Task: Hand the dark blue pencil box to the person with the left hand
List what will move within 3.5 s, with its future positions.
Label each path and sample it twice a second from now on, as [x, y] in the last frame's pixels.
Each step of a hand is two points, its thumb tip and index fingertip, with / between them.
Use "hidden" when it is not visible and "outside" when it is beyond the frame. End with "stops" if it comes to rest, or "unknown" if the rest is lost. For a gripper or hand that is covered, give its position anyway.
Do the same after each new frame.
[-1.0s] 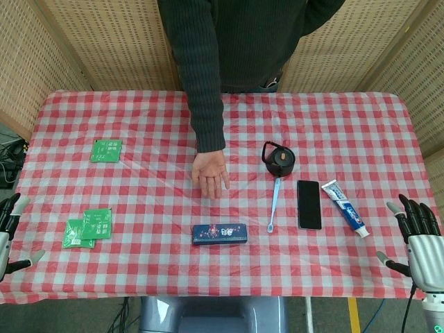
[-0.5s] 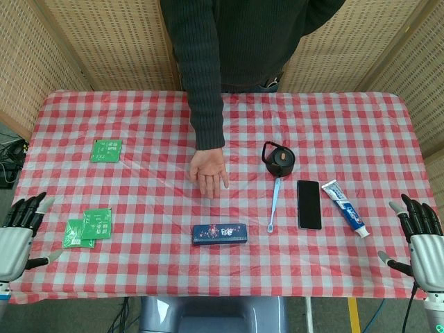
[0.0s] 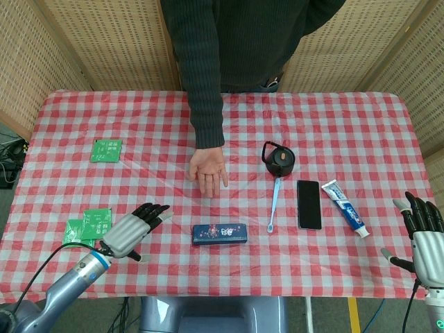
dark blue pencil box: [220, 234] [220, 234] [220, 234] [221, 230] [219, 225] [199, 186] [195, 177] [196, 180]
left robot hand: [149, 257]/[173, 212] [180, 251]/[209, 207] [210, 248]/[224, 219] [210, 241]/[223, 217] [198, 237]/[218, 211] [188, 200]/[197, 172] [186, 189]/[193, 159] [184, 184]/[194, 133]
right robot hand: [382, 249]/[394, 200] [384, 248]/[396, 198] [389, 246]/[404, 196] [390, 246]/[405, 196] [386, 248]/[400, 198] stops
person's hand: [191, 180]/[203, 194] [191, 180]/[202, 193] [190, 179]/[201, 192] [189, 180]/[200, 192] [189, 180]/[199, 193] [185, 182]/[196, 196] [184, 179]/[191, 196] [185, 169]/[190, 196]

